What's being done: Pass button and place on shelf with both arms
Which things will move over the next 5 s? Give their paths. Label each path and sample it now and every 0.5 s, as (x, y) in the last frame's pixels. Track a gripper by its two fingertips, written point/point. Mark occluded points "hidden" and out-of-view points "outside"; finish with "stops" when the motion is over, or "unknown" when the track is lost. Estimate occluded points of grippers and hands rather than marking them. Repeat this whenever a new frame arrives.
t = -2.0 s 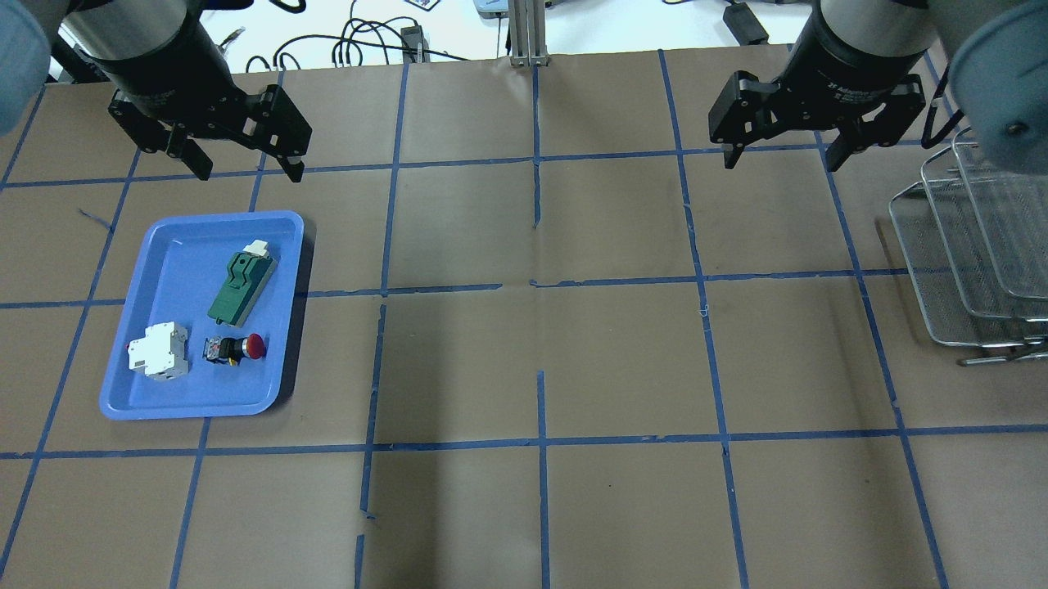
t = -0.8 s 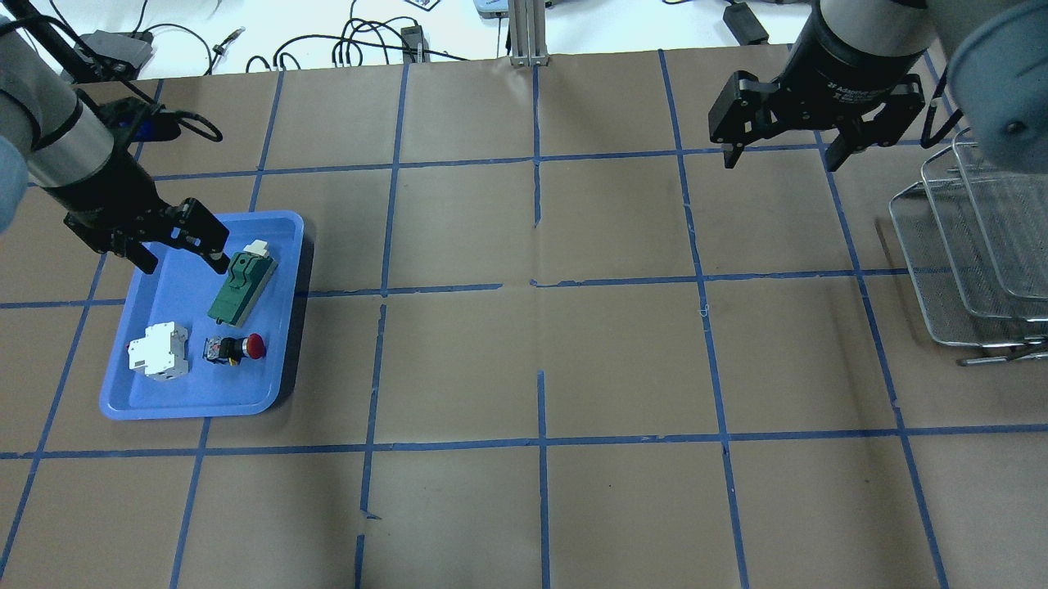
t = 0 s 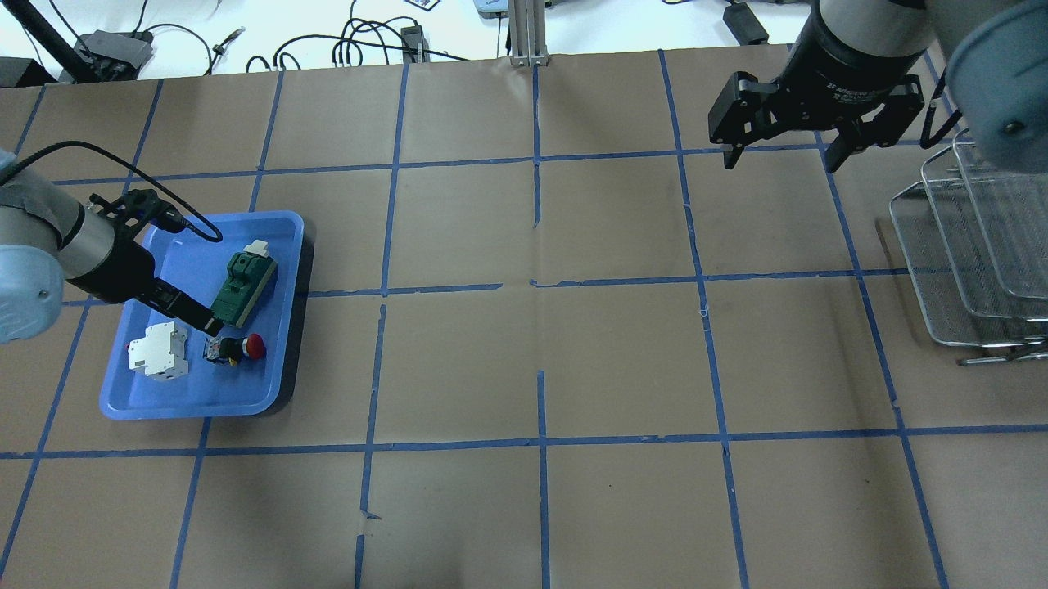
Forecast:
red-capped push button: (234, 349) (234, 349) (234, 349) (234, 349) (234, 349) (234, 349) (234, 349) (234, 349) (234, 349) (233, 344) (224, 319)
robot's left gripper: (192, 309)/(229, 332) (215, 314)/(232, 352) (219, 315)/(225, 359) (216, 327)/(217, 373) (227, 322)/(226, 370) (233, 321)/(232, 370) (231, 319)/(229, 369) (226, 329)/(225, 379) (231, 334)/(230, 379) (233, 343)/(233, 366) (221, 314)/(221, 337)
robot's right gripper: (734, 160)/(829, 163) (735, 160)/(829, 163) (734, 161)/(829, 163) (735, 160)/(830, 162) (739, 161)/(834, 162) (736, 160)/(830, 163) (720, 153)/(810, 163) (780, 150)/(863, 164) (821, 174)/(887, 199) (715, 160)/(766, 198) (657, 165)/(708, 199)

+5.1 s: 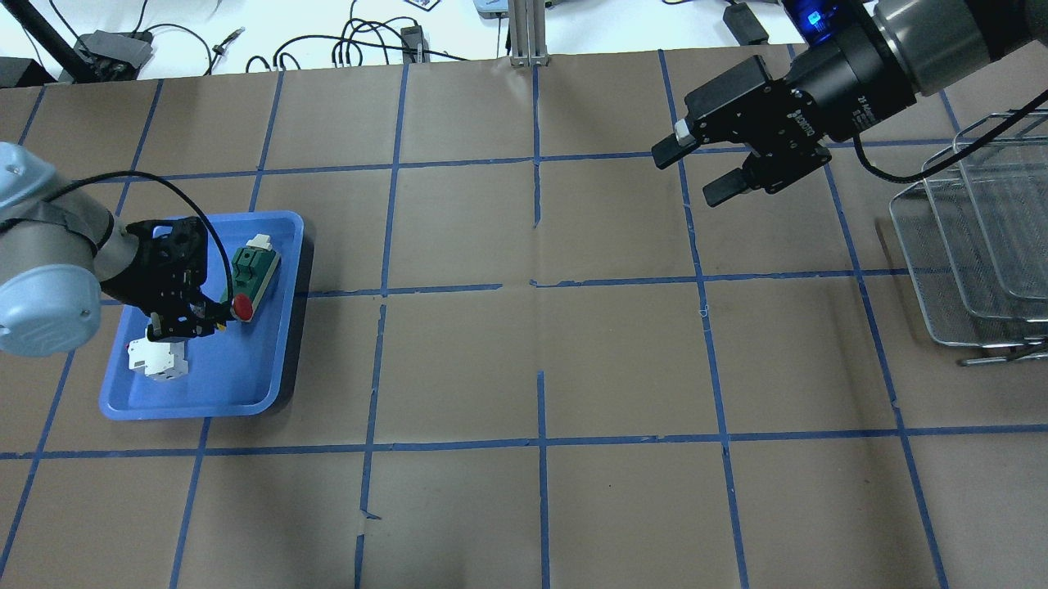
red-capped push button: (221, 313) (261, 255) (419, 249) (511, 252) (537, 240) (542, 239) (547, 238) (552, 237) (553, 235) (555, 232) (663, 212)
robot's left gripper: (221, 302)/(220, 326) (294, 236)/(293, 264) (440, 248)/(440, 280) (483, 249)/(488, 281) (509, 242)/(517, 273) (515, 240)/(523, 271) (516, 238)/(524, 270) (523, 239)/(532, 271) (522, 236)/(533, 274) (518, 229)/(535, 278) (468, 217)/(493, 272)
robot's right gripper: (652, 157)/(701, 193) (633, 124)/(679, 171) (634, 121)/(682, 178) (656, 131)/(701, 186) (617, 198)/(664, 247) (562, 219)/(613, 264) (554, 206)/(603, 247) (554, 222)/(581, 242) (550, 225)/(575, 244) (555, 220)/(579, 239) (630, 195)/(659, 207)

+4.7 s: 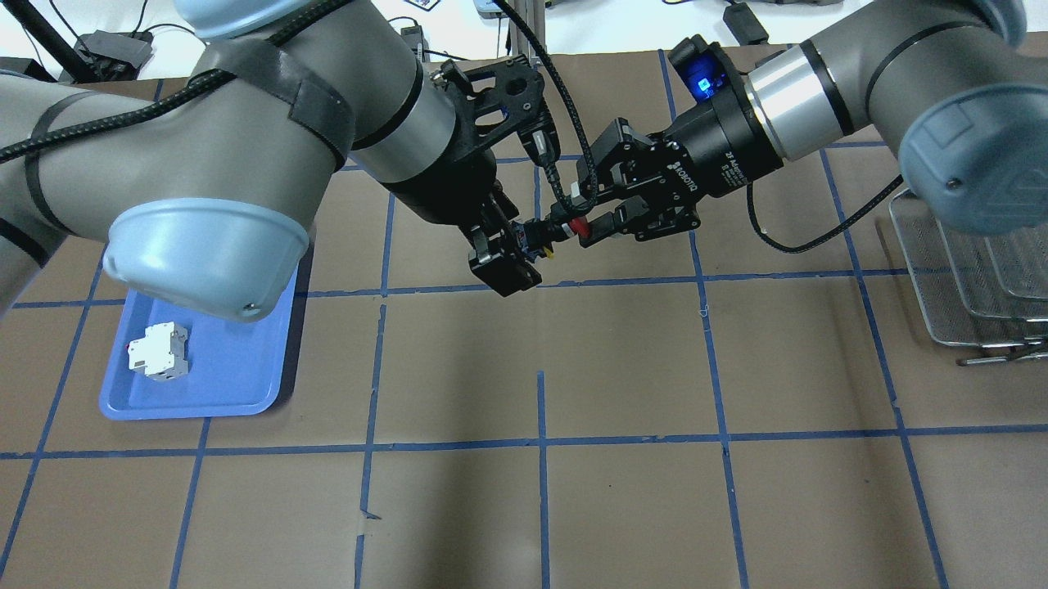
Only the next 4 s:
red-capped push button: (555, 231) (719, 202) (881, 173) (965, 180) (1041, 190) (1041, 196) stops
robot's left gripper: (511, 221)/(531, 282) (424, 214)/(454, 262) (300, 233)/(354, 259) (277, 240)/(353, 240) (246, 220)/(324, 218) (229, 219)/(308, 217) (225, 215)/(305, 213) (222, 212)/(302, 210) (226, 192)/(308, 186)
robot's right gripper: (563, 213)/(587, 231) (689, 184)/(721, 191) (898, 157)/(937, 157) outside outside outside (1036, 120)/outside (839, 131)/(931, 123) (742, 164)/(830, 151)

